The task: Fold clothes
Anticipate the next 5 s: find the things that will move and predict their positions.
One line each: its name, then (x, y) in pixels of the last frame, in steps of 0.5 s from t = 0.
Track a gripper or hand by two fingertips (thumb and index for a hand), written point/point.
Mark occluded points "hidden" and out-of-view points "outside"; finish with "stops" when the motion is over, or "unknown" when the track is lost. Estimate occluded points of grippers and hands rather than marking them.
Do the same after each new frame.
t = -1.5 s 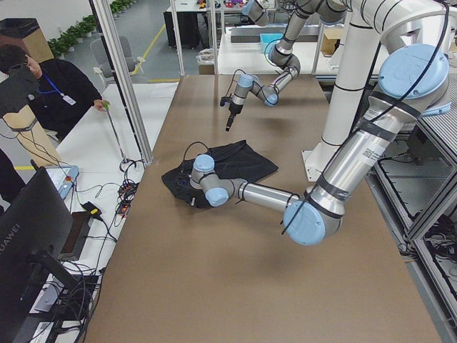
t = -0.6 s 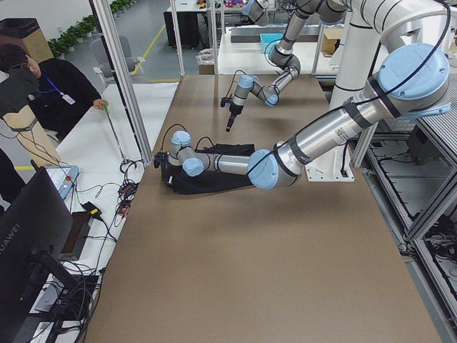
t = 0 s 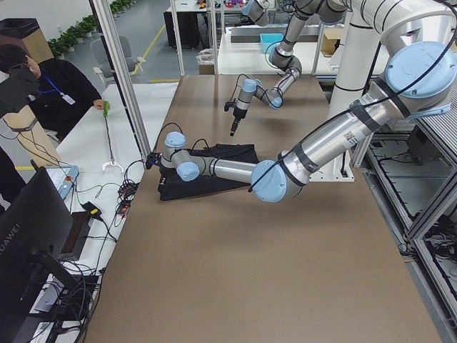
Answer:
black shirt: (211, 171) (211, 171) (211, 171) (211, 171) (212, 170) (215, 169) (220, 167) (228, 165) stops
reacher stick with green handle: (109, 137) (107, 138) (106, 138) (107, 129) (107, 122) stops
left gripper: (159, 191)/(160, 189) (163, 194)/(163, 191) (166, 196)/(166, 193) (167, 201)/(167, 198) (167, 205)/(167, 202) (168, 206)/(168, 203) stops
right gripper: (231, 136)/(231, 134) (234, 141)/(233, 138) (236, 145)/(235, 143) (237, 147)/(236, 146) (238, 149)/(237, 147) (241, 145)/(239, 143) (246, 143)/(244, 141) (257, 145)/(255, 143) (257, 145)/(255, 143) stops
person's hand: (104, 109)/(109, 107) (101, 108)/(108, 108) (99, 107)/(108, 109) (100, 101)/(107, 103) (100, 96)/(105, 98) stops

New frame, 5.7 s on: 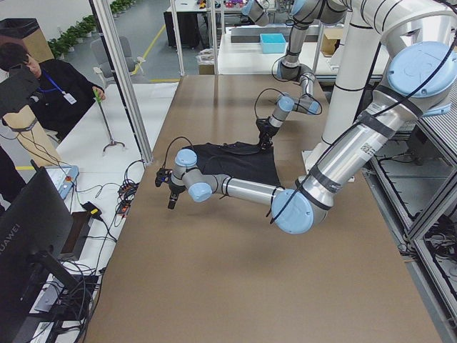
left gripper: (170, 209)/(170, 207) (171, 209)/(171, 207) (172, 209)/(172, 207) (172, 209)/(172, 207) (172, 209)/(172, 207) (177, 208)/(177, 206) (198, 205)/(196, 202) (218, 201)/(215, 198) (237, 198)/(234, 195) (255, 196)/(251, 193) (273, 193)/(268, 191)
right gripper: (265, 149)/(259, 148) (264, 149)/(260, 148) (264, 148)/(261, 148) (265, 146)/(263, 146) (267, 144)/(264, 144) (266, 142)/(263, 141) (260, 138)/(257, 137) (253, 135)/(251, 133) (249, 133)/(248, 131) stops

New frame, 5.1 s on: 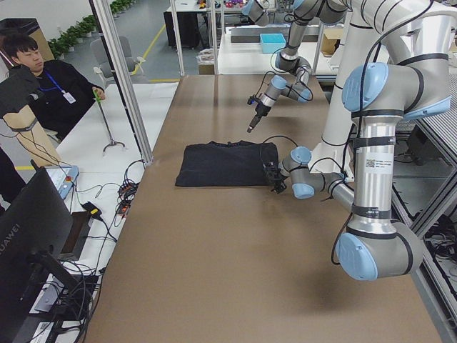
left gripper: (276, 193)/(271, 190) (281, 191)/(277, 188) (286, 189)/(281, 186) (285, 189)/(281, 185) (284, 187)/(281, 184) (283, 185)/(281, 183) stops
right gripper: (249, 133)/(248, 131) (250, 134)/(248, 132) (250, 134)/(248, 132) (250, 134)/(248, 132) (250, 135)/(248, 132) (249, 135)/(248, 133) (251, 136)/(249, 134) (256, 139)/(255, 137) (261, 144)/(258, 142) stops

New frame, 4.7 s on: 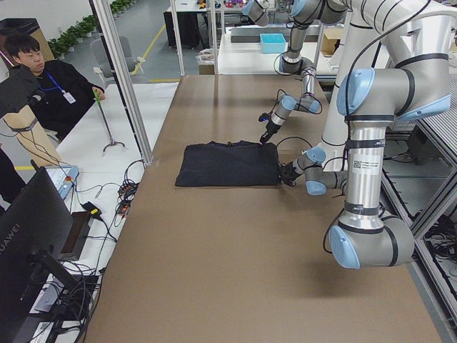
black shirt: (230, 164) (230, 164) (232, 162) (234, 161) (233, 160) (228, 159) (224, 161) stops
left gripper: (282, 184)/(281, 182) (281, 182)/(280, 180) (274, 172)/(273, 171) (267, 163)/(266, 162) (254, 156)/(252, 154) (233, 154)/(231, 153) (214, 162)/(212, 160) (201, 168)/(199, 166) stops
right gripper: (261, 144)/(260, 143) (263, 142)/(261, 140) (261, 136)/(260, 135) (260, 130)/(259, 129) (253, 126)/(252, 125) (240, 127)/(239, 125) (229, 134)/(227, 133) (220, 138)/(219, 136) (220, 138)/(218, 136) (225, 139)/(223, 137) (230, 140)/(228, 138)

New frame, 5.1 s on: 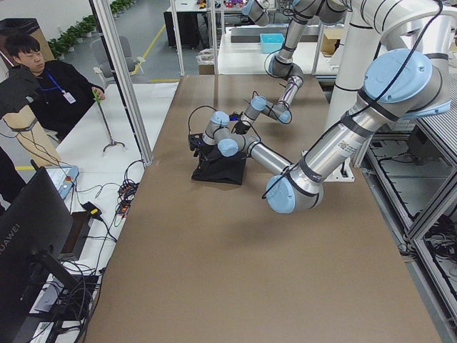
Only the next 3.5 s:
left gripper: (199, 169)/(196, 166) (199, 169)/(196, 166) (199, 169)/(196, 166) (201, 181)/(198, 178) (203, 195)/(200, 193) (206, 219)/(203, 218) (213, 272)/(207, 271) (219, 325)/(212, 324)
right gripper: (231, 140)/(229, 139) (215, 137)/(214, 135) (200, 134)/(198, 132) (202, 129)/(200, 127) (206, 124)/(205, 122) (213, 114)/(211, 112) (223, 88)/(221, 87) (233, 63)/(231, 61)

